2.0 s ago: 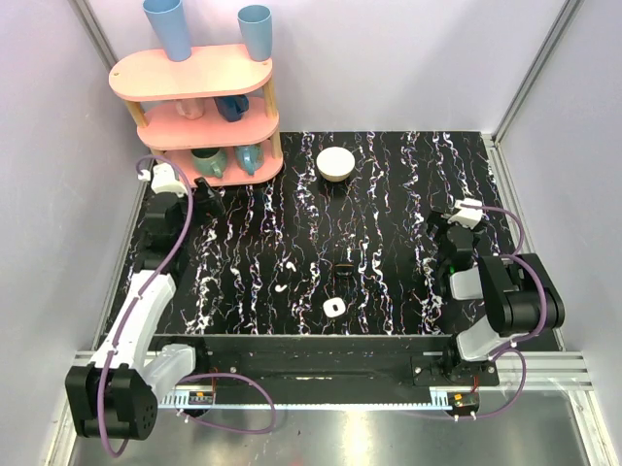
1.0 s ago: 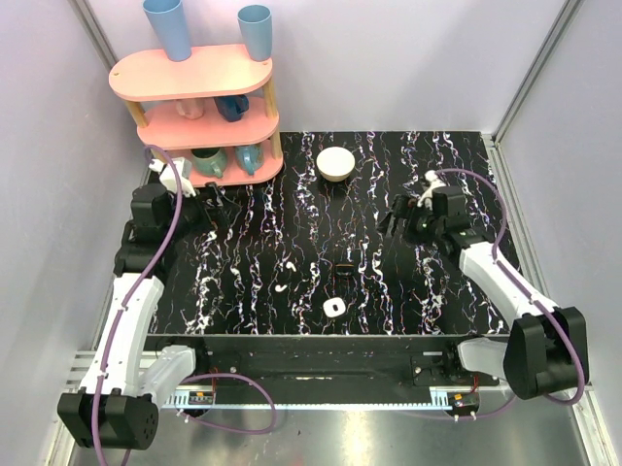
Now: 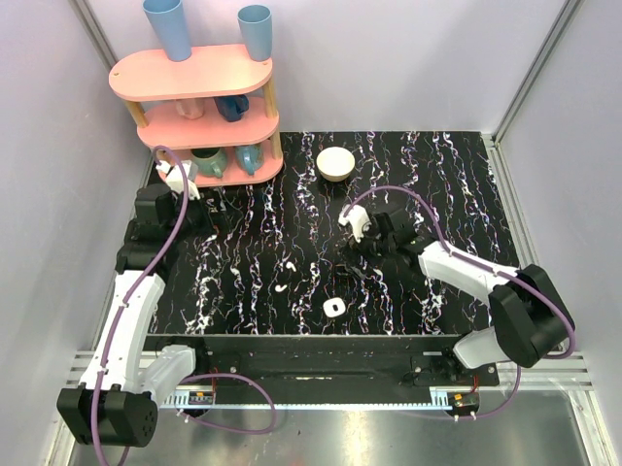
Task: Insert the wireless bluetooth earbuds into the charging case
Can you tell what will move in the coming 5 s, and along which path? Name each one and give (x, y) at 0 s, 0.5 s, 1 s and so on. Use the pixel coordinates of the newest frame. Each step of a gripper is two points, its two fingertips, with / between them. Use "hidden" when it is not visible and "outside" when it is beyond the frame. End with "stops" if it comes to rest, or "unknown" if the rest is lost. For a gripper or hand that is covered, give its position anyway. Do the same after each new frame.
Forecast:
black charging case: (343, 268) (343, 268) (343, 268) (343, 268) (343, 268) (343, 268) (343, 268) (343, 268) (343, 268) (340, 265) (330, 253)
left gripper: (220, 233)/(218, 190) (224, 233)/(223, 190) (224, 233)/(223, 190) (223, 233)/(222, 191) (223, 233)/(222, 192) (223, 233)/(222, 192) (223, 233)/(222, 192) (223, 233)/(222, 192) (223, 234)/(222, 193) (231, 234)/(228, 197) (263, 230)/(252, 202)
right gripper: (364, 277)/(339, 264) (366, 282)/(337, 269) (367, 282)/(340, 274) (367, 281)/(339, 272) (367, 279)/(338, 271) (367, 277)/(337, 269) (366, 272)/(336, 265) (366, 275)/(336, 268) (367, 273)/(337, 267) (360, 268)/(335, 263) (342, 259)/(326, 249)

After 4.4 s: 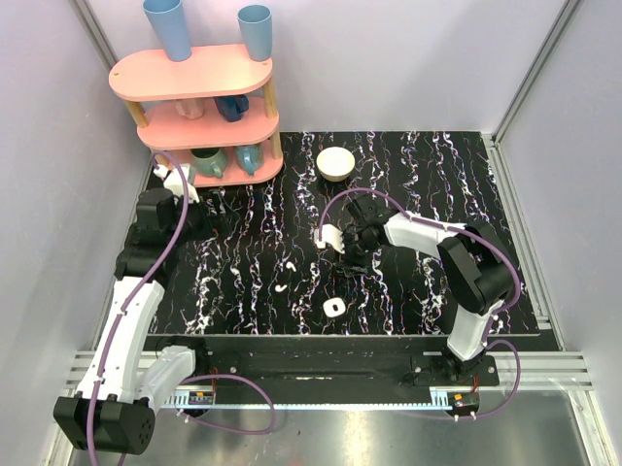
black charging case: (343, 268) (333, 256) (322, 244) (316, 238) (314, 235) (311, 233) (310, 232) (309, 231) (309, 231) (308, 225) (306, 225)
left gripper: (223, 235)/(222, 195) (255, 231)/(246, 200) (287, 228)/(270, 206) (302, 228)/(284, 211) (306, 230)/(292, 215) (309, 233)/(300, 220) (311, 234)/(304, 223) (310, 233)/(306, 225) (310, 233)/(307, 226) (309, 230)/(311, 222) (308, 232)/(312, 222)
right gripper: (365, 271)/(337, 267) (347, 262)/(328, 253) (328, 252)/(320, 239) (320, 248)/(315, 232) (319, 246)/(313, 230) (318, 245)/(312, 229) (318, 245)/(311, 228) (318, 245)/(311, 228) (317, 248)/(316, 222) (332, 244)/(327, 209) (342, 237)/(323, 213)

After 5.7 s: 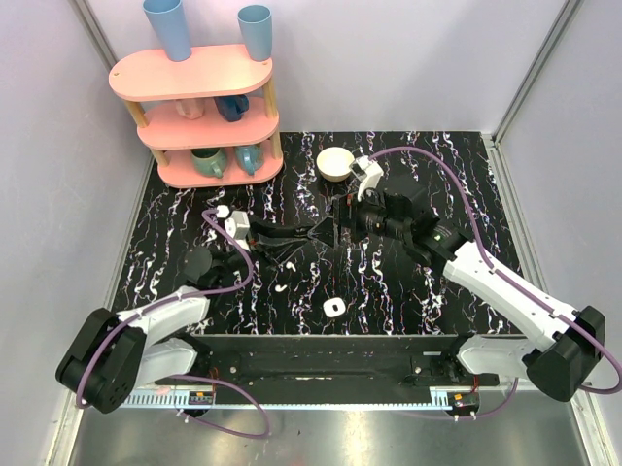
black charging case: (304, 232) (305, 237) (307, 240) (305, 240) (300, 241) (294, 245) stops
left gripper: (307, 241)/(311, 229) (308, 246)/(311, 235) (309, 252)/(311, 240) (308, 253)/(309, 241) (303, 254)/(303, 241) (297, 257)/(297, 244) stops
right gripper: (331, 246)/(310, 233) (331, 244)/(308, 232) (330, 241)/(305, 228) (342, 238)/(319, 223) (390, 240)/(383, 234) (406, 280)/(397, 272) (408, 283)/(397, 276) stops

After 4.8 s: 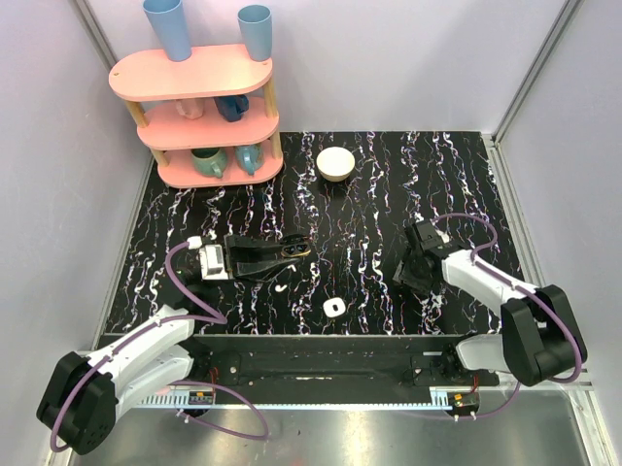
right gripper: (406, 288)/(394, 280) (406, 286)/(393, 279) (405, 286)/(391, 280) (403, 287)/(390, 282) (403, 286)/(391, 282) (402, 286)/(392, 282) (401, 286)/(391, 281) (399, 285)/(390, 281) (395, 282)/(387, 277) (390, 277)/(384, 273) (387, 265)/(382, 261)

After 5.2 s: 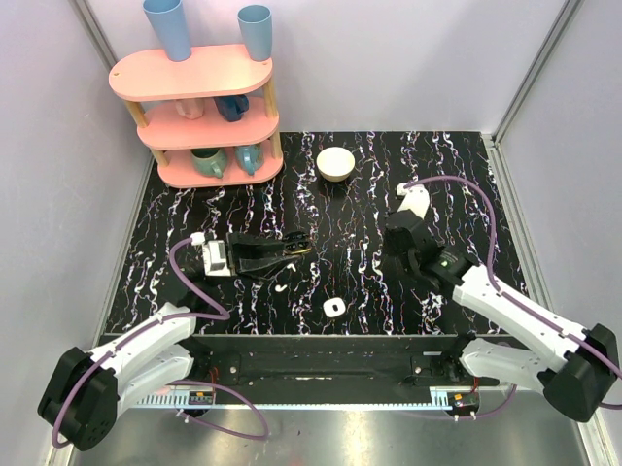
black charging case: (296, 244) (298, 236) (303, 233) (302, 231) (301, 229) (300, 228) stops
black earbud: hidden hidden (324, 214) (315, 218) (306, 223) (302, 224) (301, 226) stops
left gripper: (300, 256)/(299, 243) (301, 249)/(301, 236) (305, 246)/(305, 234) (304, 244)/(304, 232) (304, 242)/(303, 230) (303, 241)/(302, 229) stops
right gripper: (387, 253)/(383, 249) (369, 212)/(366, 207) (324, 215)/(325, 211) (314, 220)/(316, 215) (305, 224)/(307, 220) (301, 225)/(304, 222) (300, 227)/(303, 223) (299, 227)/(302, 223) (300, 227)/(303, 223) (300, 229)/(304, 222) (304, 229)/(313, 216)

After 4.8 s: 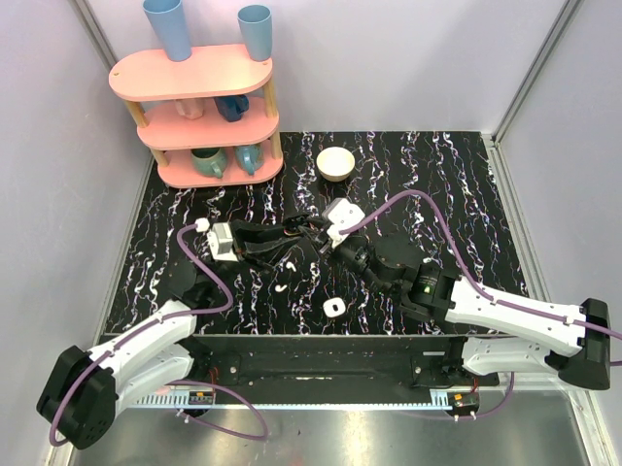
black charging case: (296, 225) (295, 228) (290, 231) (285, 234) stops
black earbud: (300, 228) (299, 231) (294, 234) (289, 237) stops
left gripper: (300, 237)/(298, 226) (299, 240)/(297, 229) (295, 244)/(292, 232) (290, 248)/(287, 234) stops
right gripper: (300, 229)/(305, 221) (309, 230)/(325, 208) (345, 245)/(356, 221) (380, 270)/(377, 251) (373, 288)/(363, 272) (376, 291)/(364, 277) (378, 292)/(365, 279) stops

